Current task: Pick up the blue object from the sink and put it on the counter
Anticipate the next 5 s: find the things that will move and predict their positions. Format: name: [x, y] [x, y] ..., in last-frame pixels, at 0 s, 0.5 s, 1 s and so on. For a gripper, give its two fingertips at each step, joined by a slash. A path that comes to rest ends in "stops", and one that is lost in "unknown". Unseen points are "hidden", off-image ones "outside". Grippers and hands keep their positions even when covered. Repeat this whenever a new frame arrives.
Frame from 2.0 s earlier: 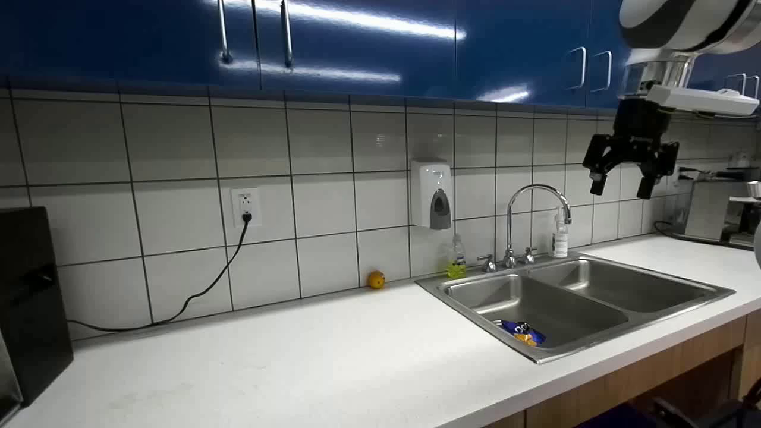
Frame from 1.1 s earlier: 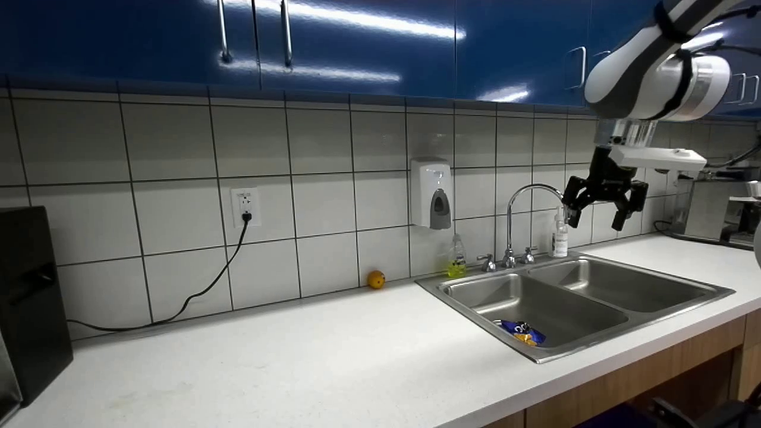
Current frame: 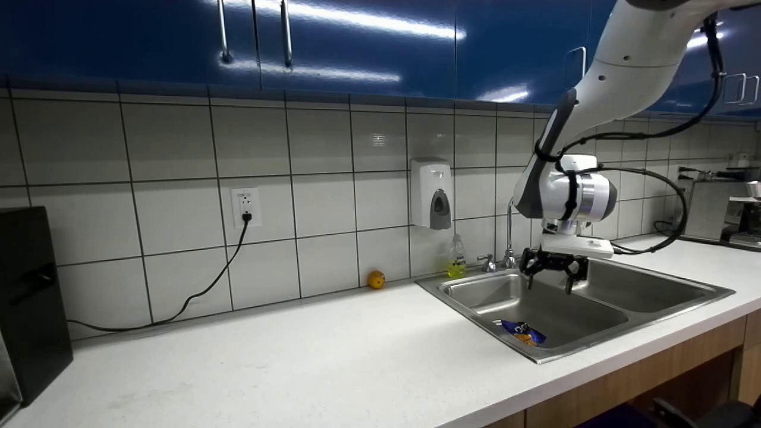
blue snack bag: [521, 334] [521, 334] [521, 334] [521, 334] [521, 334] [521, 334] [522, 336] [519, 331] [516, 325] [515, 310] [515, 284]
gripper: [566, 291]/[531, 288] [553, 307]/[520, 304] [548, 318]/[516, 314] [545, 325]/[513, 322] [541, 328]/[510, 325] [533, 330]/[514, 328] [524, 333]/[523, 333] [524, 333]/[523, 333] [521, 326]/[521, 326] [514, 298]/[514, 298] [517, 269]/[517, 269]

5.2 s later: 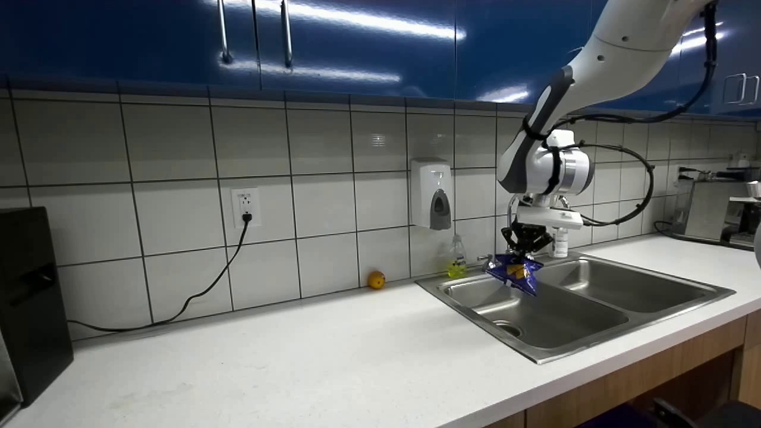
blue snack bag: [515, 273] [521, 280] [521, 306] [506, 318] [491, 330] [480, 340] [476, 345] stops
gripper: [519, 262]/[519, 262] [521, 266]/[521, 266] [515, 290]/[515, 290] [494, 303]/[494, 303] [479, 314]/[479, 314] [472, 322]/[472, 322] [469, 328]/[469, 328] [467, 334]/[467, 334] [471, 328]/[458, 335] [475, 306]/[448, 320] [486, 296]/[455, 308]

